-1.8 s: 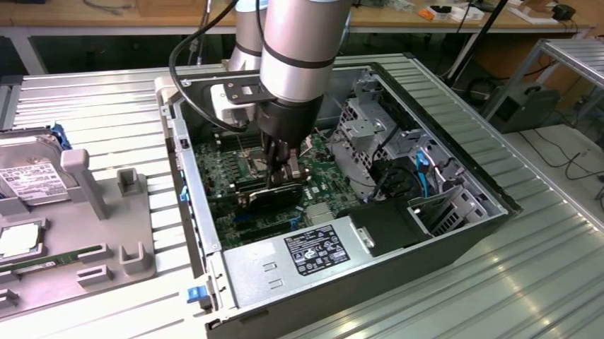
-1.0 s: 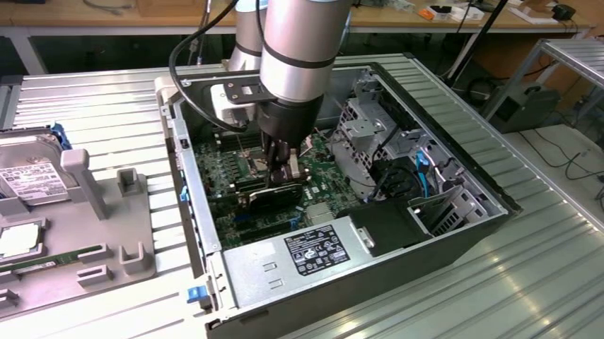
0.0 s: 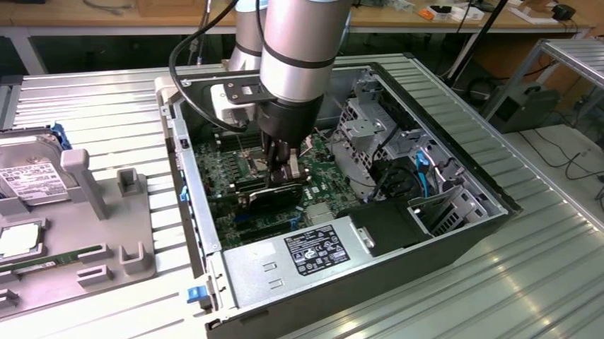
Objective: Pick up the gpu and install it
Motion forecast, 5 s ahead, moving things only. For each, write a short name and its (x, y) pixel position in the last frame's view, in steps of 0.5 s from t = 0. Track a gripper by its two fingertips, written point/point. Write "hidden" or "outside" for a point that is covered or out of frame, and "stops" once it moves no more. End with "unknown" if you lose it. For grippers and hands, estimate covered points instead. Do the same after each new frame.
gripper: (272, 182)/(272, 183) (273, 186)/(273, 186) (271, 190)/(272, 190) (273, 178)/(273, 178) (269, 175)/(269, 175) (259, 177)/(259, 177) (249, 179)/(249, 180) (239, 181)/(240, 182) (230, 183)/(230, 184) (220, 185)/(220, 186) (214, 186)/(214, 187)

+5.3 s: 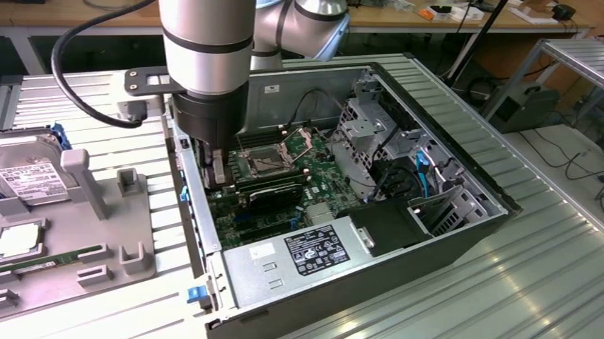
gripper: (209, 187)/(209, 188) (207, 188)/(207, 188) (209, 188)/(209, 188) (212, 187)/(212, 187) (207, 188)/(207, 188) (207, 188)/(207, 189) (207, 190)/(208, 191) (208, 186)/(208, 187) (218, 181)/(218, 182) (231, 178)/(231, 178) (239, 175)/(239, 175)

